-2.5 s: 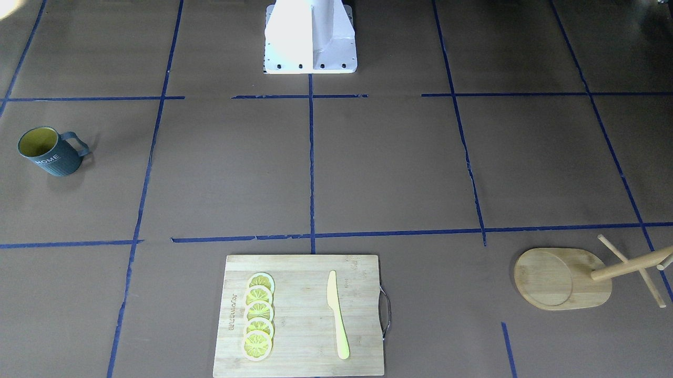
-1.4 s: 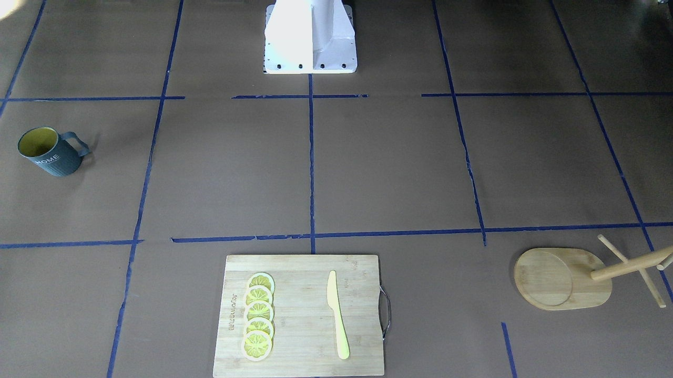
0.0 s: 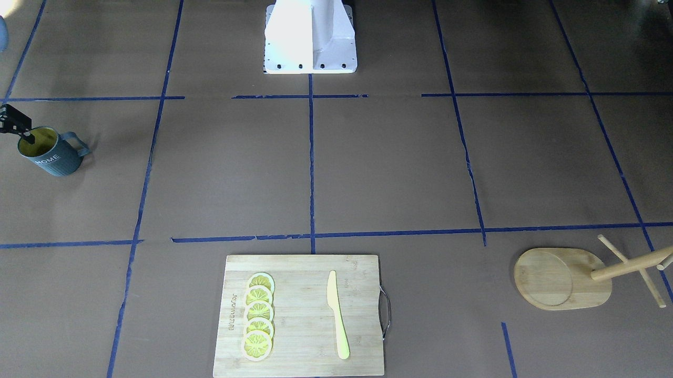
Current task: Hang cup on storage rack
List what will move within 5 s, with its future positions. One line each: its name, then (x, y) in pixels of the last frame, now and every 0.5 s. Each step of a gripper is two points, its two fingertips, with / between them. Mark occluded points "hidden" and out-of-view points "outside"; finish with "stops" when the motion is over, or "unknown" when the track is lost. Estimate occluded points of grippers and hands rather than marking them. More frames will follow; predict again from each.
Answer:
blue mug with yellow interior: (53, 151) (56, 152) (59, 152) (63, 152) (131, 152) (207, 152) (278, 151) (290, 152) (302, 152) (311, 152) (311, 152)
robot's left gripper: outside outside outside outside outside outside outside outside/(672, 116) stops
robot's right gripper: (32, 140)/outside (38, 144)/outside (53, 148)/(16, 160) (47, 155)/(38, 159) (61, 152)/(59, 153) (161, 152)/(159, 152) (263, 151)/(261, 151) (288, 153)/(287, 154) (305, 145)/(292, 148) (305, 121)/(264, 129) (202, 157)/(155, 170)

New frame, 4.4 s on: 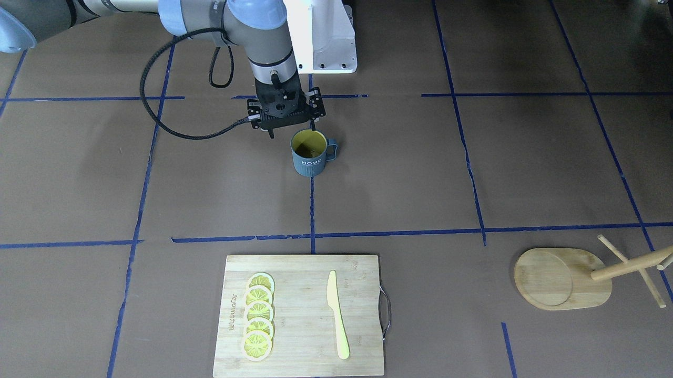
robot's left gripper: outside/(671, 116) outside/(672, 116) outside outside outside/(637, 157) (546, 182)/(511, 156) (414, 172)/(388, 144) (351, 165)/(331, 136) (337, 165)/(318, 138) (324, 157)/(311, 139) (313, 147)/(309, 141)
robot's right gripper: (309, 126)/(276, 133) (238, 146)/(192, 157) (92, 173)/(41, 188) outside outside outside stops

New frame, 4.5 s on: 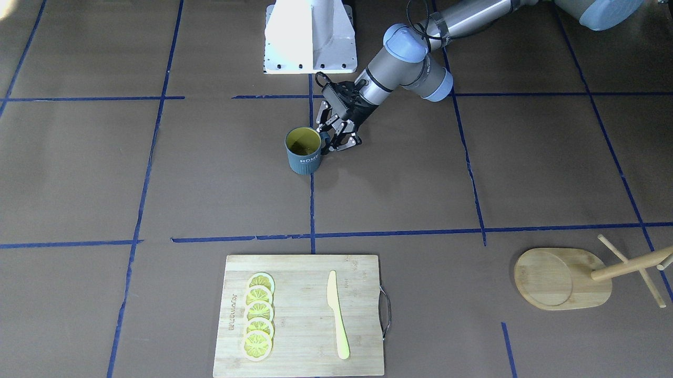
blue mug with yellow interior: (305, 150) (308, 153) (311, 156) (361, 185) (442, 219) (551, 245) (610, 263) (635, 271) (638, 269) stops
robot's left gripper: (323, 156)/(311, 140) (313, 147)/(309, 141) (311, 144)/(305, 137) (340, 168)/(334, 163) (414, 197)/(416, 195) (525, 220)/(536, 220) (596, 248)/(611, 249) (615, 251)/(630, 252) (620, 249)/(634, 250) (624, 246)/(638, 247) (625, 247)/(640, 247)

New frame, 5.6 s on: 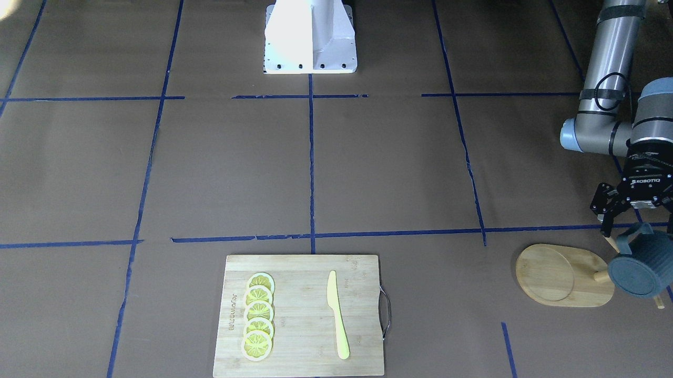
robot's left gripper: (607, 237)/(668, 239) (614, 216)/outside (624, 171)/outside (599, 162)/(616, 139) (626, 184)/(602, 164) outside/(663, 188) outside outside outside outside outside

